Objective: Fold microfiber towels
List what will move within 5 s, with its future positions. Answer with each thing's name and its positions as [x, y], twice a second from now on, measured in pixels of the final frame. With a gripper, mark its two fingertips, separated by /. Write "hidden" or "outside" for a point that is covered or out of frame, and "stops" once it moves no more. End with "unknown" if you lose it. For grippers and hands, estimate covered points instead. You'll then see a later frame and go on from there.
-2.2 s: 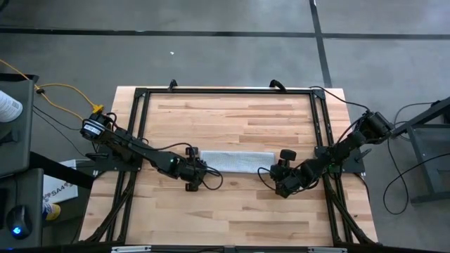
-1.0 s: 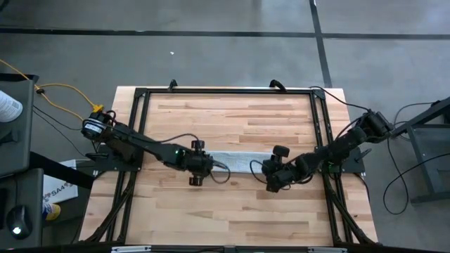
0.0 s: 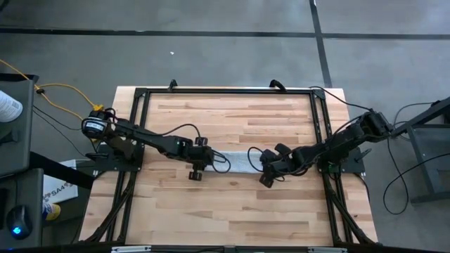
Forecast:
robot's left gripper: [209, 159]/[208, 164] [208, 159]/[208, 159] [207, 161]/[207, 161] [207, 163]/[207, 163] [209, 171]/[209, 171] [212, 177]/[212, 177] [217, 178]/[217, 178] [221, 179]/[221, 179] [215, 176]/[215, 176] [214, 177]/[214, 177] [218, 181]/[218, 181]
robot's right gripper: [263, 165]/[263, 165] [265, 165]/[265, 165] [265, 165]/[265, 165] [261, 161]/[261, 161] [259, 150]/[259, 150] [255, 142]/[255, 142] [253, 144]/[253, 144] [251, 146]/[251, 146] [255, 148]/[255, 148] [259, 145]/[259, 145] [257, 142]/[257, 142]

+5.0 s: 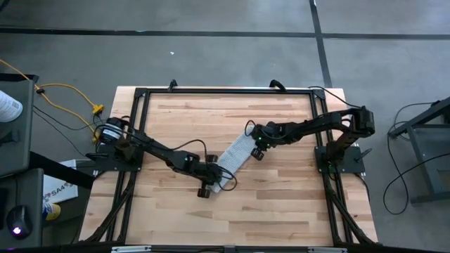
robot's left gripper: [218, 181]/[218, 181] [226, 184]/[226, 184] [228, 185]/[228, 185] [234, 188]/[234, 188] [229, 183]/[229, 183] [226, 184]/[226, 184] [233, 188]/[233, 188] [235, 182]/[235, 182] [231, 162]/[231, 162] [219, 136]/[219, 136] [215, 134]/[214, 134]
robot's right gripper: [257, 142]/[257, 142] [253, 140]/[253, 140] [246, 135]/[246, 135] [244, 130]/[244, 130] [242, 139]/[242, 139] [243, 140]/[243, 140] [244, 139]/[244, 139] [244, 134]/[244, 134] [247, 124]/[247, 124] [253, 120]/[253, 120] [252, 126]/[254, 124]

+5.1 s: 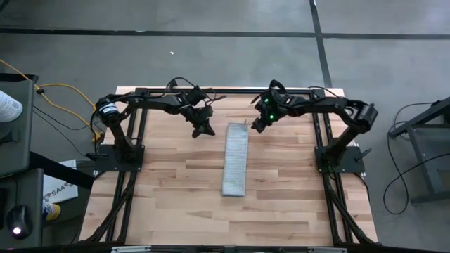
robot's left gripper: [214, 134]/[214, 134] [214, 133]/[214, 135] [218, 127]/[219, 128] [224, 121]/[225, 123] [225, 123]/[226, 125] [225, 123]/[228, 126] [225, 124]/[229, 127] stops
robot's right gripper: [252, 127]/[254, 125] [249, 123]/[253, 121] [249, 123]/[253, 121] [249, 124]/[254, 121] [250, 125]/[254, 122] [250, 125]/[254, 122] [250, 125]/[254, 123] [250, 125]/[254, 123] [249, 126]/[253, 124] [248, 127]/[253, 125] [243, 130]/[247, 128]

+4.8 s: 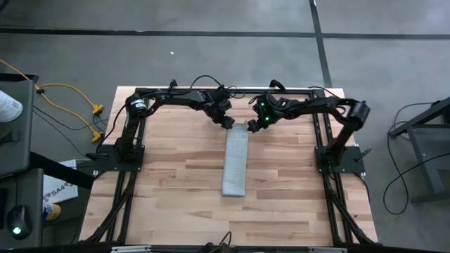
robot's right gripper: [248, 129]/[252, 127] [241, 127]/[246, 125] [244, 127]/[247, 126] [244, 128]/[246, 127] [243, 128]/[245, 127] [244, 127]/[244, 127] [244, 123]/[244, 123] [246, 122]/[246, 122] [245, 126]/[245, 126] stops

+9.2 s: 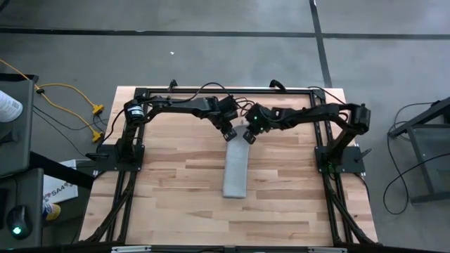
robot's left gripper: [230, 131]/[230, 131] [226, 130]/[226, 130] [223, 125]/[223, 125] [224, 125]/[224, 125] [229, 128]/[229, 128] [228, 126]/[228, 126] [229, 129]/[229, 129] [227, 126]/[227, 126] stops
robot's right gripper: [249, 127]/[249, 127] [247, 128]/[249, 126] [244, 126]/[249, 122] [243, 125]/[247, 123] [244, 122]/[248, 120] [243, 122]/[247, 120] [239, 125]/[243, 123] stops

